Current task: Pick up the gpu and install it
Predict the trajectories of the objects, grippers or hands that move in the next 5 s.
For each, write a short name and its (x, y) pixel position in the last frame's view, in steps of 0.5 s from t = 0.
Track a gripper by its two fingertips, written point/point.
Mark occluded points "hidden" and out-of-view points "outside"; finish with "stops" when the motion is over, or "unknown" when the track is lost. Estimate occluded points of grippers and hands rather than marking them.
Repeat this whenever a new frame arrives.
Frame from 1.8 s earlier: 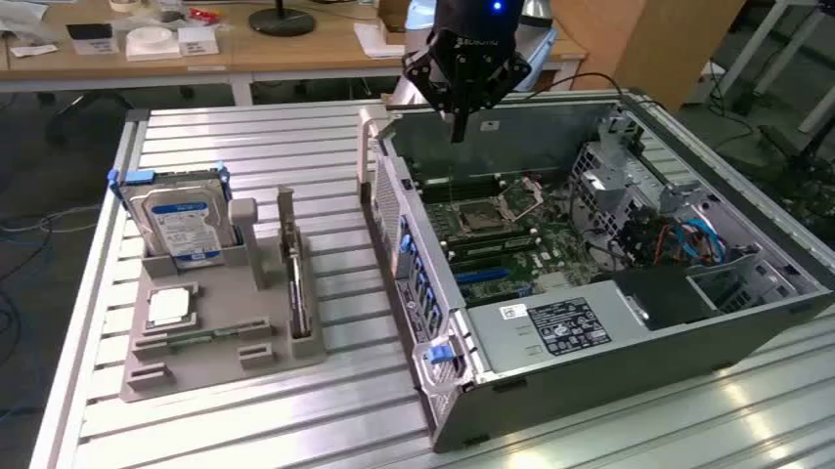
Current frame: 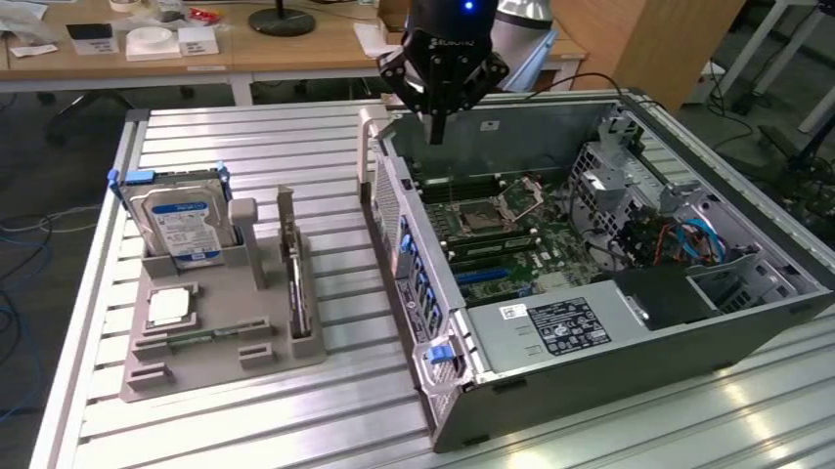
gripper: (430, 142)/(430, 142) (422, 143)/(421, 143) (414, 144)/(413, 144) (406, 144)/(405, 144) (398, 145)/(398, 145) (390, 146)/(390, 146) (382, 147)/(382, 147) (374, 147)/(374, 147) (364, 149)/(364, 149) (355, 152)/(354, 152) (347, 154)/(347, 154)

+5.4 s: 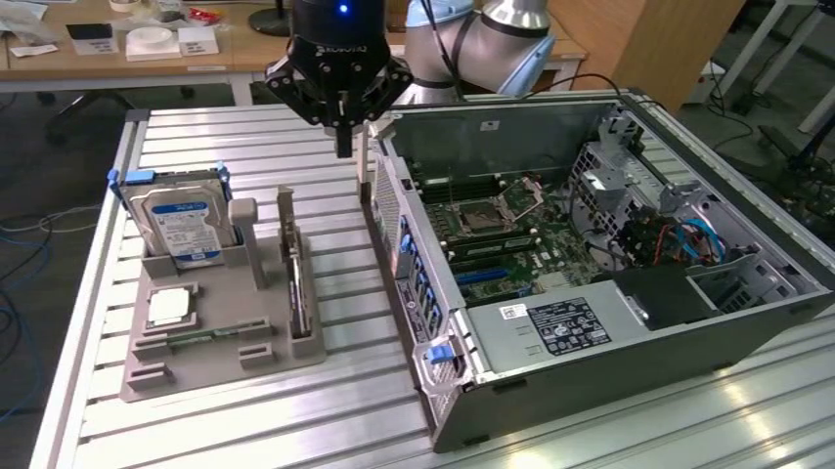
gripper: (342, 156)/(341, 156) (333, 158)/(332, 158) (322, 160)/(322, 160) (310, 162)/(309, 162) (298, 164)/(298, 164) (287, 165)/(286, 165) (274, 167)/(274, 167) (266, 168)/(266, 168) stops

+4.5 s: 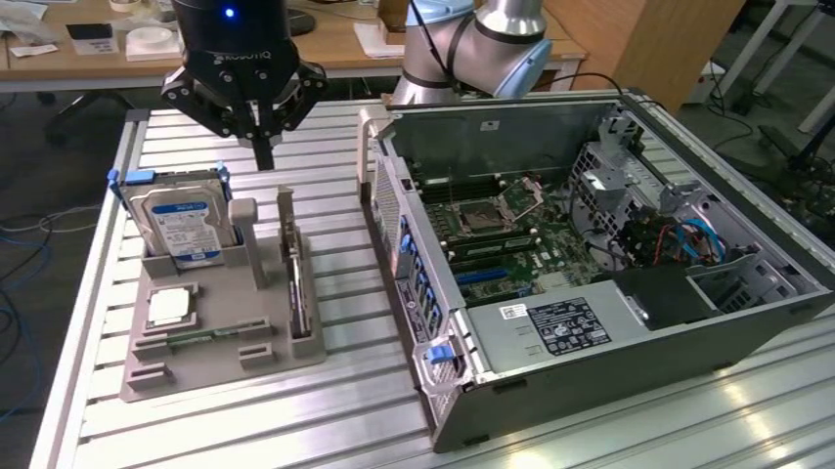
gripper: (266, 168)/(265, 168) (266, 168)/(265, 168) (269, 168)/(261, 168) (279, 166)/(251, 169) (282, 167)/(248, 170) (289, 166)/(240, 172) (290, 170)/(240, 176) (295, 175)/(239, 180) (296, 183)/(240, 188) (297, 194)/(242, 199) (297, 201)/(243, 206)

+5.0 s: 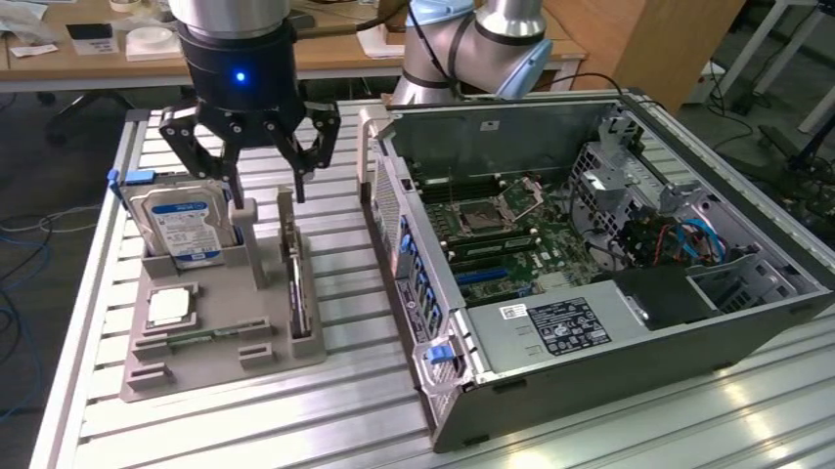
gripper: (297, 201)/(243, 206) (298, 205)/(244, 210) (298, 208)/(245, 214) (299, 214)/(246, 220) (300, 220)/(248, 226) (301, 228)/(249, 234) (302, 234)/(251, 239) (304, 238)/(253, 244) (304, 241)/(255, 247) (305, 246)/(256, 252) (307, 254)/(259, 260)

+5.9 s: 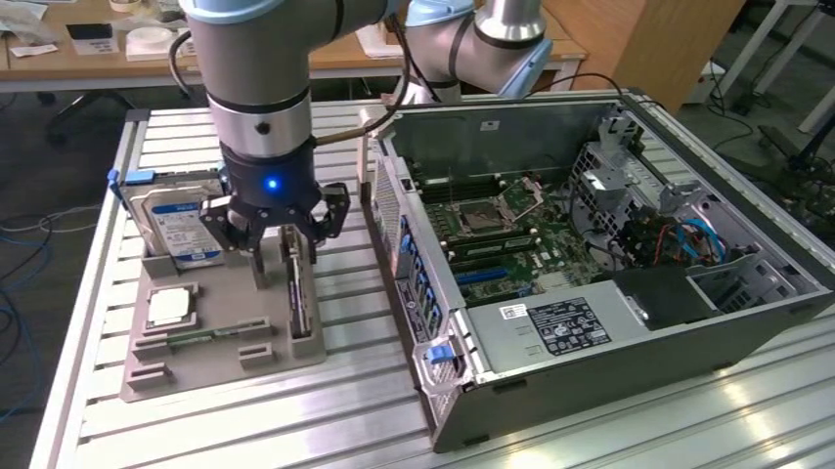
gripper: (310, 262)/(262, 268) (310, 267)/(264, 273) (312, 272)/(266, 278) (312, 277)/(267, 283) (313, 281)/(268, 287) (314, 285)/(269, 292) (315, 289)/(271, 295) (315, 289)/(271, 296) (312, 291)/(275, 296) stops

